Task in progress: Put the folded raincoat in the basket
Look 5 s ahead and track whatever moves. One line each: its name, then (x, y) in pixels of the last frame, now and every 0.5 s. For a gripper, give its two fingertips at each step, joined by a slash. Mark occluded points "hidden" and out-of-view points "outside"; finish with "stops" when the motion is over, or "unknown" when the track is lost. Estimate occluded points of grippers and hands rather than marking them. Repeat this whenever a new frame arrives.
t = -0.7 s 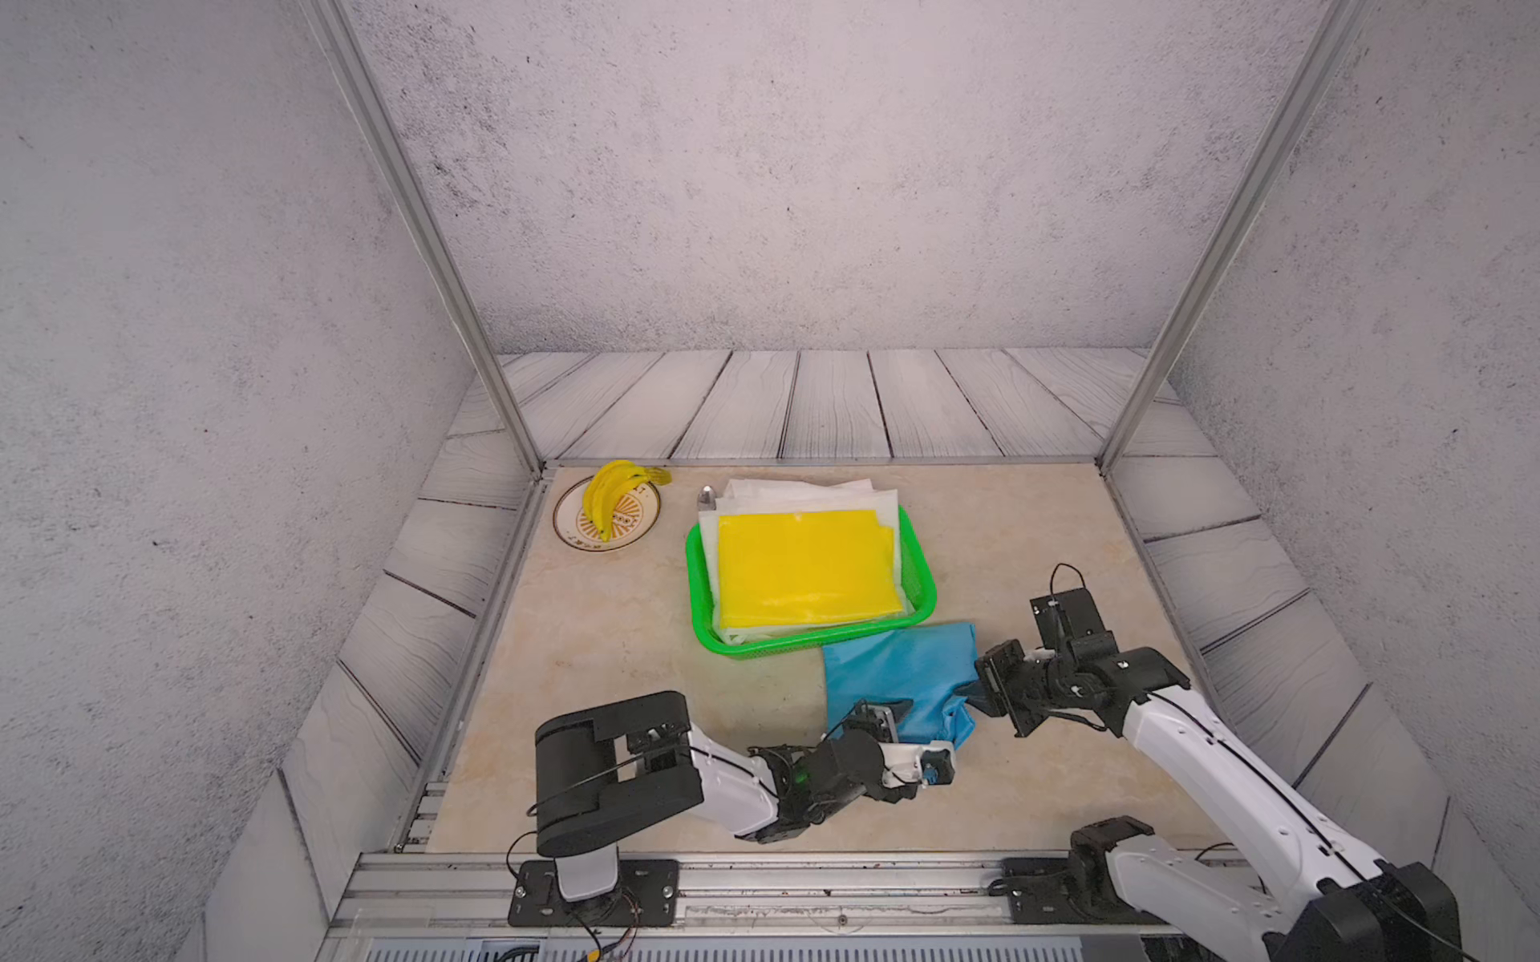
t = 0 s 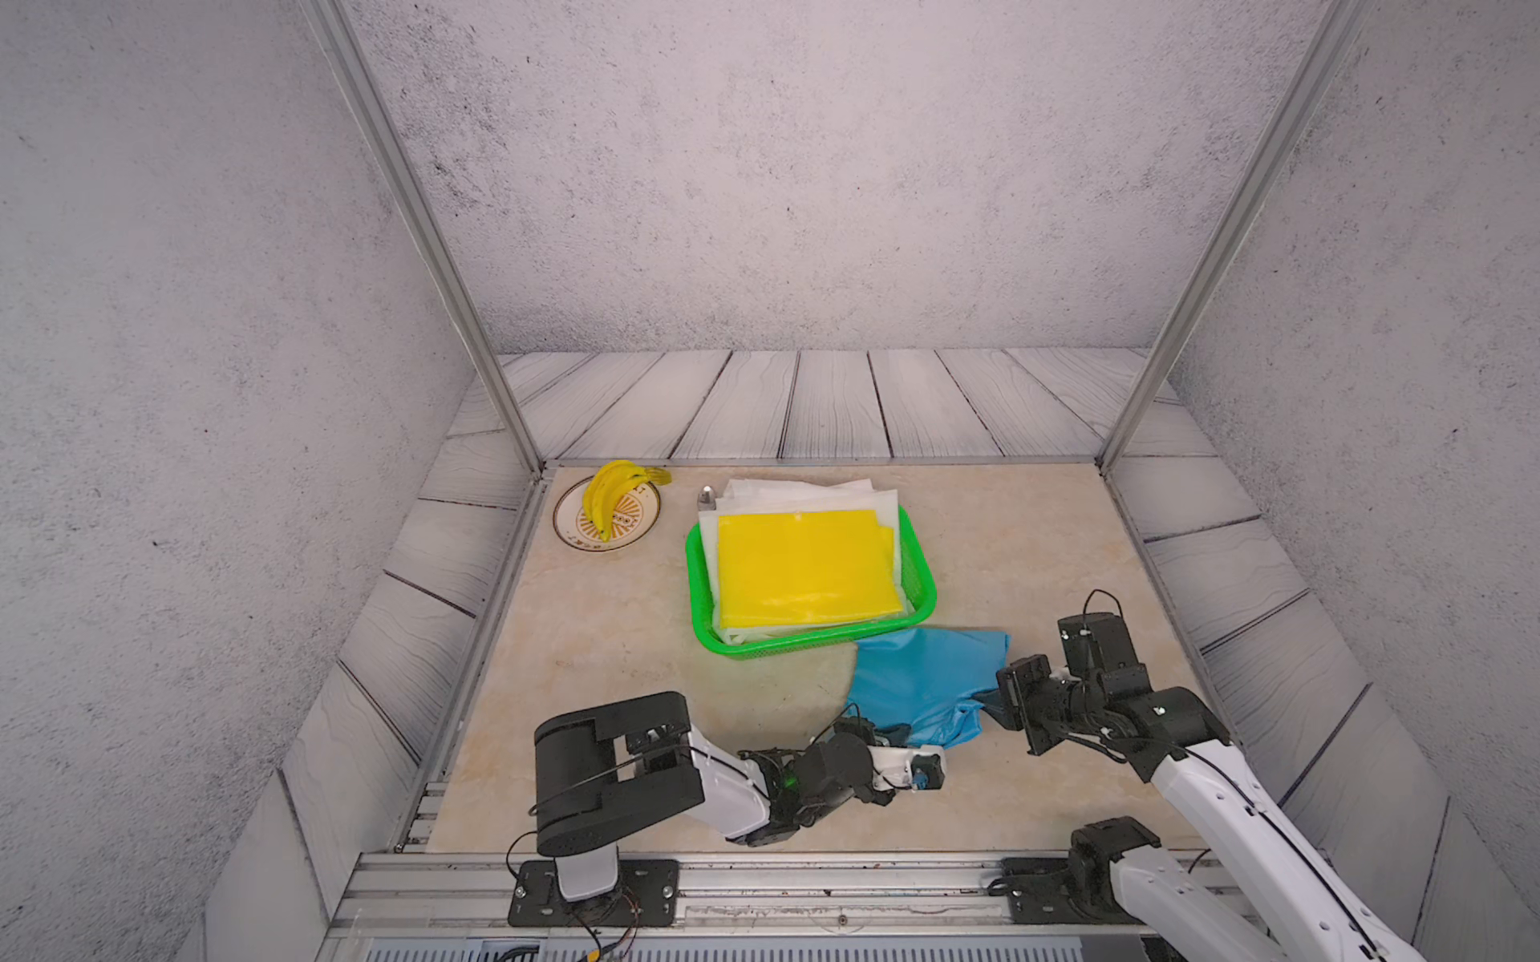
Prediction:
folded blue raincoat: (926, 685) (935, 665) (908, 638) (865, 557) (821, 480) (802, 487) (799, 523) (815, 532) (813, 563) stops
robot's left gripper: (905, 726)/(905, 727) (910, 668)/(910, 670) (887, 628)/(887, 631) (827, 545)/(827, 547) (774, 469)/(775, 471) (763, 504)/(764, 506) (776, 567)/(783, 597) (752, 569)/(763, 598) (730, 556)/(749, 584) (732, 557)/(752, 581) (704, 543)/(744, 581)
robot's right gripper: (978, 696)/(978, 698) (996, 682)/(996, 683) (983, 621)/(983, 622) (923, 528)/(923, 529) (856, 442)/(856, 443) (825, 461)/(825, 462) (870, 512)/(870, 513) (866, 552)/(866, 553) (873, 586)/(874, 587) (869, 582)/(869, 582) (865, 584)/(881, 590)

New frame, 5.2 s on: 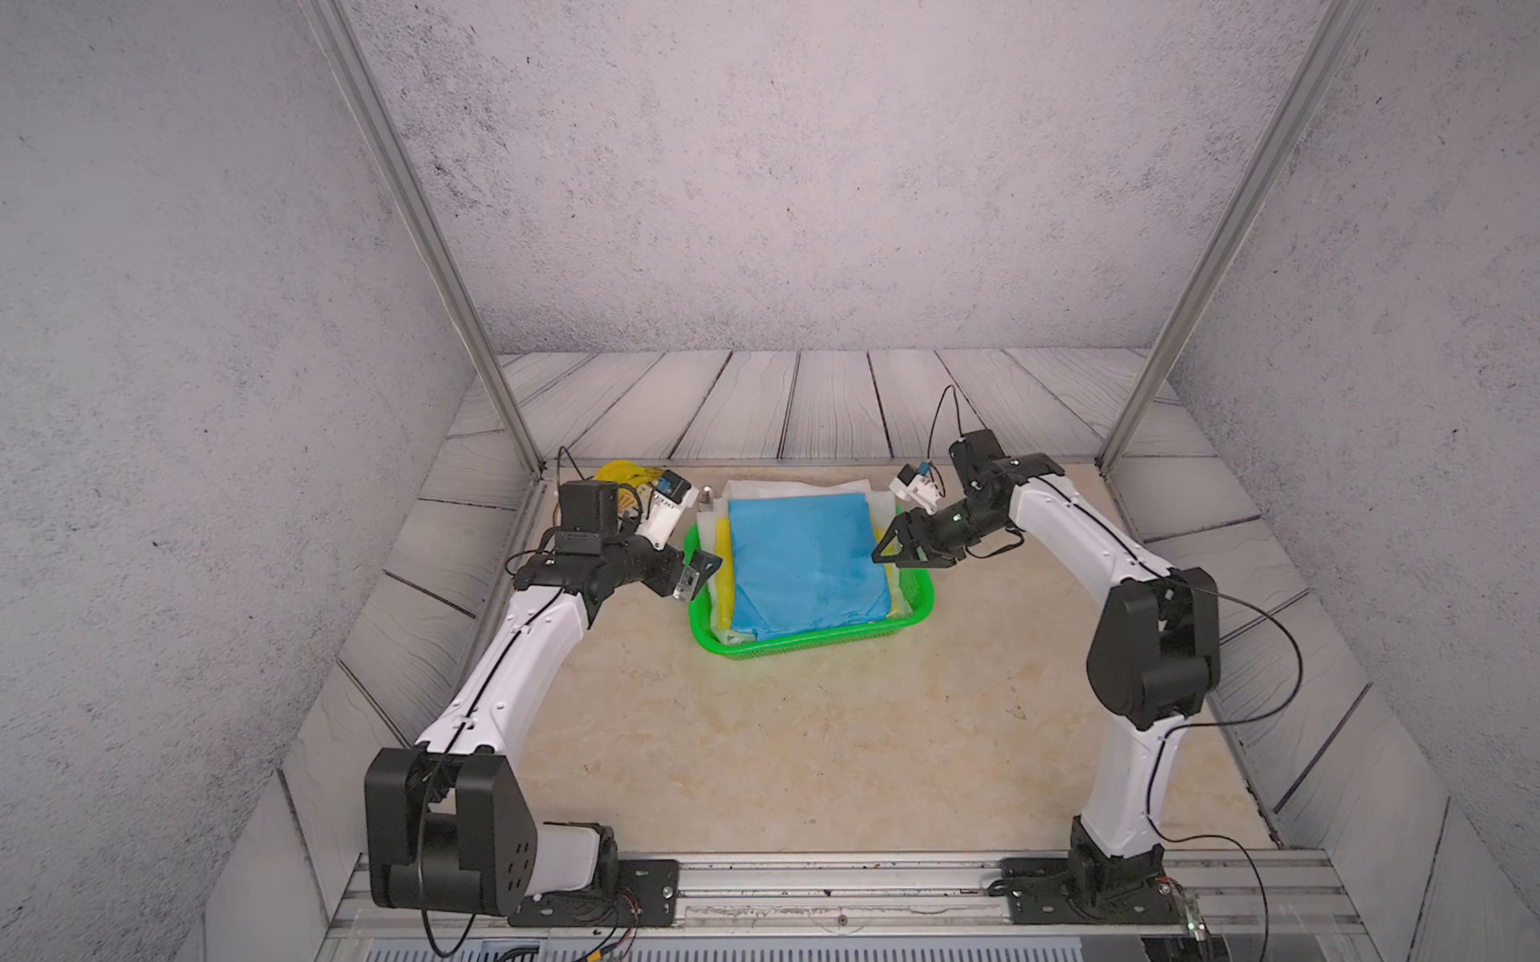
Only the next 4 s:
robot's left gripper: (671, 530)/(718, 560) (605, 582)/(660, 584) (621, 589)/(678, 598) (598, 588)/(657, 589) stops
robot's right gripper: (873, 559)/(896, 563) (966, 589)/(1028, 583) (1005, 594)/(1068, 597) (996, 587)/(1055, 587) stops

